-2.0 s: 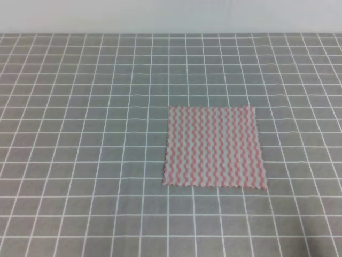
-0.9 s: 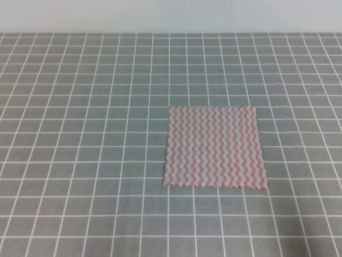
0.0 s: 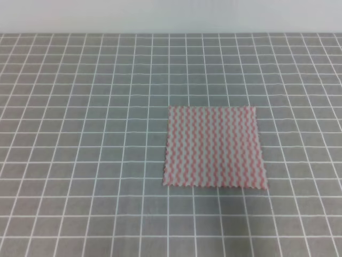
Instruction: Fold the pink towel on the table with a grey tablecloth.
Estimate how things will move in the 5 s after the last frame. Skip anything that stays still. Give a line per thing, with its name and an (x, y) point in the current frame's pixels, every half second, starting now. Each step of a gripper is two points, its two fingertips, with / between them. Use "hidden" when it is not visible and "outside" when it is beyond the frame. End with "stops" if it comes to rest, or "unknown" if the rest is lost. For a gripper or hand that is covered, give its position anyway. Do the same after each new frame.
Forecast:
pink zigzag towel: (214, 147) (214, 147) (214, 147) (214, 147) (214, 147) (214, 147) (214, 147) (213, 147) (212, 146) (209, 141) (208, 138)
left gripper: outside outside outside outside (113, 114)/(108, 99) (141, 133)/(150, 120) (159, 145)/(174, 133) (161, 147)/(174, 133) (165, 151)/(173, 137) (175, 162)/(174, 153) (179, 170)/(170, 166)
right gripper: outside (331, 140)/(332, 147) (306, 142)/(307, 150) (284, 147)/(286, 155) (272, 157)/(276, 165) (257, 160)/(264, 175) (246, 160)/(256, 179) (241, 155)/(253, 174) (237, 147)/(250, 166) (233, 131)/(246, 147) (231, 119)/(243, 134)

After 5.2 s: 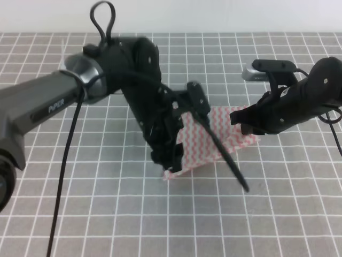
pink zigzag towel: (207, 137) (207, 137) (207, 137) (207, 136) (208, 135) (211, 132) (212, 128) (212, 126) (212, 125) stops
left gripper: (176, 172)/(167, 168) (175, 182)/(165, 183) (181, 180)/(173, 183) (179, 180)/(173, 182) (177, 174)/(171, 175) (179, 160)/(173, 160) (178, 147)/(162, 140) (181, 148)/(165, 142) (177, 141)/(161, 138) (180, 135)/(163, 135) (183, 131)/(167, 131)
right gripper: (231, 118)/(243, 132) (231, 118)/(243, 131) (231, 118)/(243, 131) (231, 118)/(243, 131) (232, 120)/(244, 132) (232, 125)/(246, 137) (233, 117)/(246, 127) (232, 112)/(246, 121) (232, 111)/(247, 119) stops

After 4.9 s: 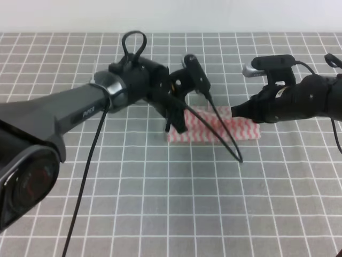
pink zigzag towel: (213, 124) (214, 122) (214, 122) (214, 119) (214, 120) (214, 120) (214, 120) (214, 120) (214, 120) (213, 120) (207, 119)
left gripper: (183, 132)/(167, 131) (184, 130)/(167, 129) (184, 129)/(167, 128) (178, 122)/(160, 122) (182, 113)/(163, 114) (192, 117)/(181, 116) (194, 126)/(188, 123) (191, 133)/(186, 130) (190, 133)/(185, 130) stops
right gripper: (232, 111)/(248, 118) (236, 110)/(252, 117) (236, 104)/(252, 114) (245, 93)/(260, 104) (246, 96)/(255, 107) (244, 106)/(250, 120) (240, 112)/(246, 128) (236, 112)/(242, 127) (236, 111)/(242, 126) (235, 109)/(242, 125) (226, 98)/(237, 115)

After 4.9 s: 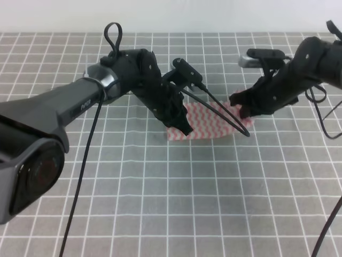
pink zigzag towel: (211, 119) (195, 121) (190, 120) (187, 121) (185, 122) (183, 122) (181, 123) (179, 124) stops
left gripper: (190, 134)/(184, 131) (183, 131)/(177, 128) (167, 85)/(170, 80) (167, 85)/(171, 78) (167, 85)/(171, 78) (167, 85)/(171, 78) (167, 85)/(171, 79) (167, 86)/(171, 80) (162, 79)/(166, 73) (147, 60)/(152, 53) (92, 66)/(95, 43)
right gripper: (230, 100)/(241, 116) (211, 94)/(220, 109) (196, 94)/(203, 109) (178, 102)/(185, 117) (170, 107)/(175, 123) (166, 109)/(164, 126) (163, 111)/(160, 129) (162, 114)/(158, 132) (170, 91)/(168, 104) (194, 45)/(196, 53) (265, 13)/(271, 32)

